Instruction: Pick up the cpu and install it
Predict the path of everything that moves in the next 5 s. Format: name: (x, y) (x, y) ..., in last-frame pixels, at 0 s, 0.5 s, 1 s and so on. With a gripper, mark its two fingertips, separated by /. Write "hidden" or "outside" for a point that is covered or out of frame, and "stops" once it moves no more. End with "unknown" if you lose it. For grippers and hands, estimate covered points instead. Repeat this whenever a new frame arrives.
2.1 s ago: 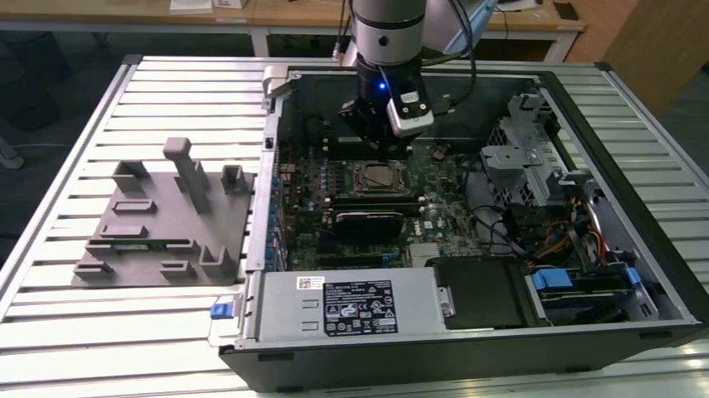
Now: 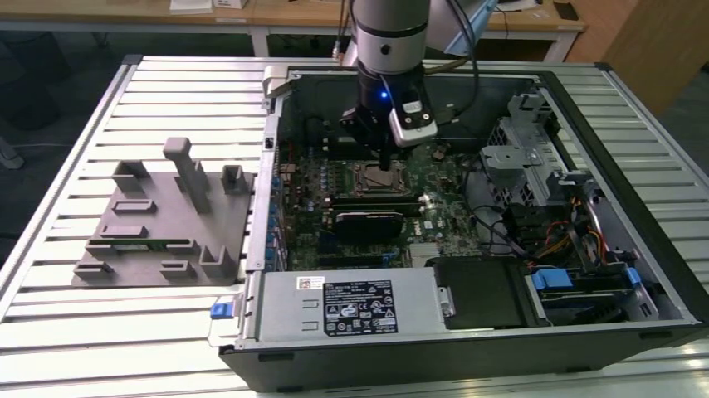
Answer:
gripper: (385, 167)/(385, 167) (386, 171)/(386, 171) (386, 173)/(386, 173) (386, 176)/(386, 176) (386, 178)/(386, 178) (386, 179)/(386, 179) (385, 181)/(385, 181) (384, 182)/(384, 182) stops

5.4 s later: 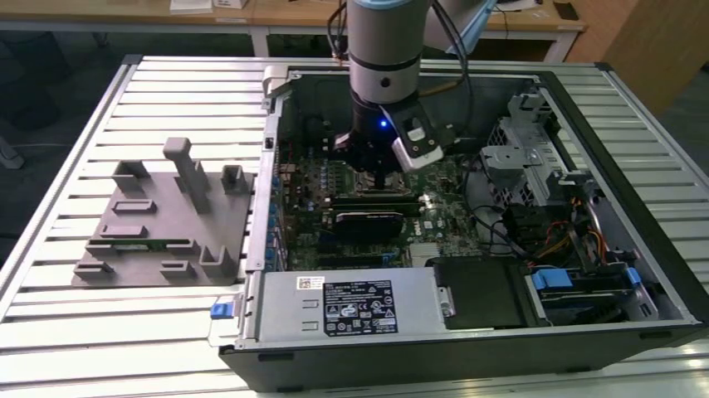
gripper: (380, 185)/(379, 185) (378, 185)/(377, 185) (374, 186)/(374, 186) (368, 185)/(367, 185) (366, 186)/(366, 186) (364, 189)/(364, 189) (363, 191)/(362, 191) stops

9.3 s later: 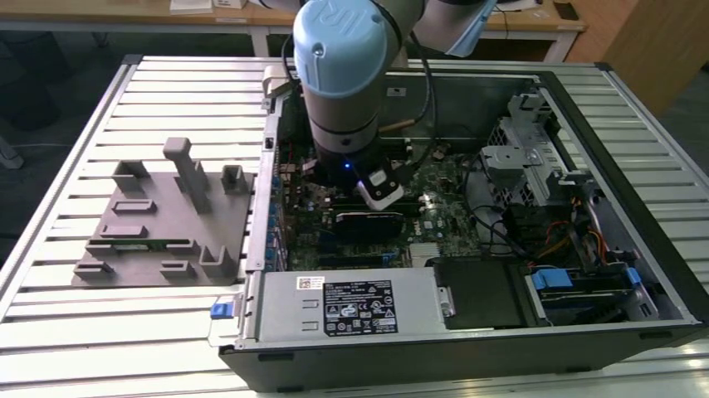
gripper: (348, 190)/(348, 190) (348, 190)/(348, 190) (348, 189)/(348, 189) (349, 185)/(348, 185) (349, 183)/(348, 183) (349, 185)/(349, 185) (356, 187)/(355, 187) (361, 186)/(361, 186) (365, 184)/(364, 184) (369, 182)/(369, 182) (375, 180)/(375, 180)

